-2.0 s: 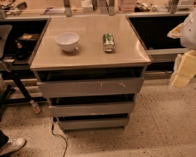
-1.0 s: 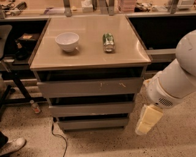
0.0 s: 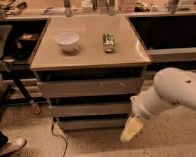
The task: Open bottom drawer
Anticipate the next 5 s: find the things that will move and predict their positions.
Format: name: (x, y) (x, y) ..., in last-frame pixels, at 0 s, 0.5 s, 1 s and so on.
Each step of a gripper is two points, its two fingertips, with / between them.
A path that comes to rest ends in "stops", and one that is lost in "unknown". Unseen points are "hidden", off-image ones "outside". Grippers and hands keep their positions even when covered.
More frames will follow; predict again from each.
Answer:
robot gripper with yellow fingers: (123, 140)/(130, 98) (118, 142)/(125, 104) (112, 144)/(120, 109) (107, 145)/(116, 114) (104, 145)/(113, 118) (102, 145)/(112, 121) (102, 146)/(111, 121) (99, 143)/(109, 121) (98, 142)/(108, 121) (98, 142)/(109, 121) (97, 138)/(109, 119)

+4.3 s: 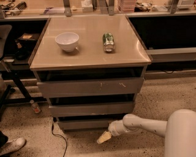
gray bottom drawer: (93, 122) (93, 122) (93, 122) (93, 122) (93, 122) (93, 122) (93, 124) (93, 127) (94, 130) stops
robot gripper with yellow fingers: (98, 143)/(108, 122) (98, 139)/(109, 120) (97, 137)/(109, 118) (97, 136)/(108, 117) (96, 134)/(108, 116) (96, 136)/(108, 117) (97, 138)/(109, 120) (97, 142)/(110, 124) (97, 143)/(109, 125) (96, 142)/(108, 125) (98, 145)/(109, 128)

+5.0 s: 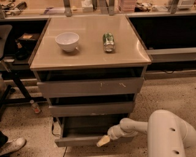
gray bottom drawer: (94, 131) (94, 131) (94, 131) (94, 131) (94, 131) (94, 131) (94, 132) (94, 135) (94, 137) stops
robot gripper with yellow fingers: (98, 145)/(109, 128) (102, 149)/(113, 132) (102, 149)/(114, 131) (101, 147)/(112, 129) (101, 148)/(111, 129) (101, 149)/(112, 130) (103, 152)/(113, 132) (109, 156)/(120, 137) (113, 156)/(124, 140) (113, 156)/(123, 140) (108, 155)/(118, 137)

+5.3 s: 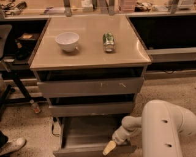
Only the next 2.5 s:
gray bottom drawer: (94, 137) (94, 137) (94, 137) (94, 139) (95, 141) (95, 142)
robot gripper with yellow fingers: (104, 154)/(114, 134) (104, 155)/(114, 136) (105, 156)/(116, 138) (107, 156)/(118, 141) (110, 156)/(120, 144) (111, 156)/(122, 146)

